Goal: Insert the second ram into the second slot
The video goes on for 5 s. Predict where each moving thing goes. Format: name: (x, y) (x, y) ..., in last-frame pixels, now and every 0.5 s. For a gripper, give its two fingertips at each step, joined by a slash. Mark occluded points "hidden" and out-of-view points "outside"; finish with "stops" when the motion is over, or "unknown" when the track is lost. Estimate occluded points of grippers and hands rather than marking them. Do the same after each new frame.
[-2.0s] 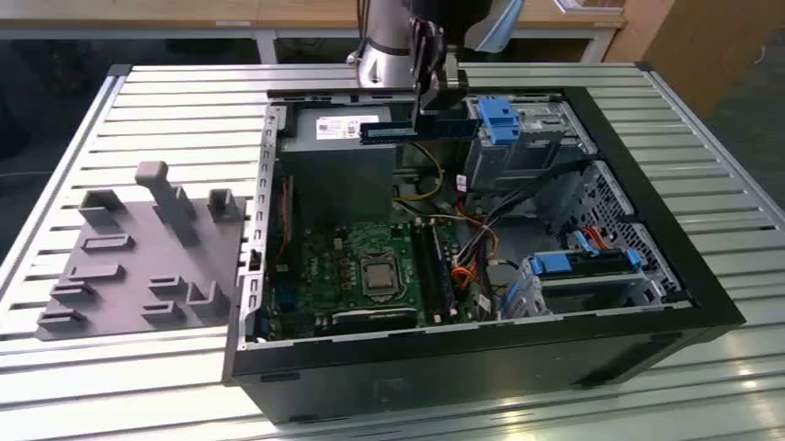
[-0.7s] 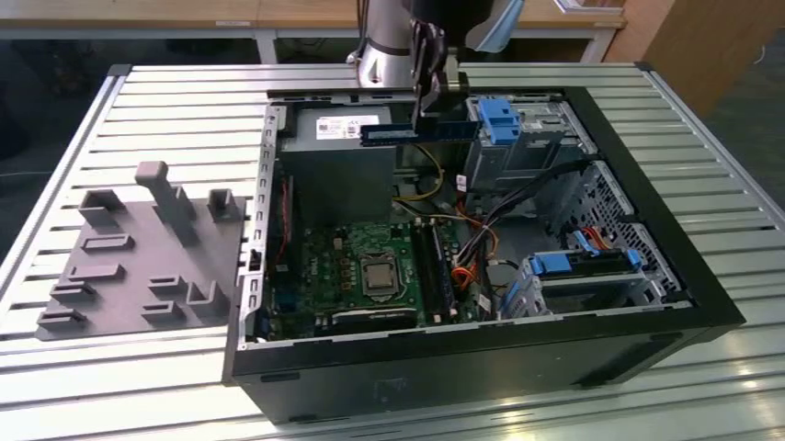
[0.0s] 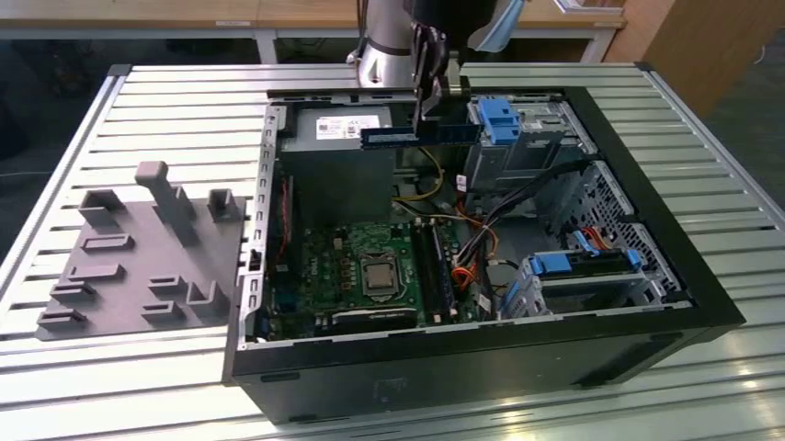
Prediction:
blue RAM stick: (421, 137) (422, 139) (422, 141) (422, 143) (422, 144) (423, 145) (423, 146) (424, 148) stops
black robot gripper: (426, 138)/(424, 134) (426, 141)/(425, 136) (427, 143)/(426, 138) (427, 145)/(426, 140) (427, 146)/(426, 141) (428, 147)/(427, 142) (428, 149)/(427, 144) stops

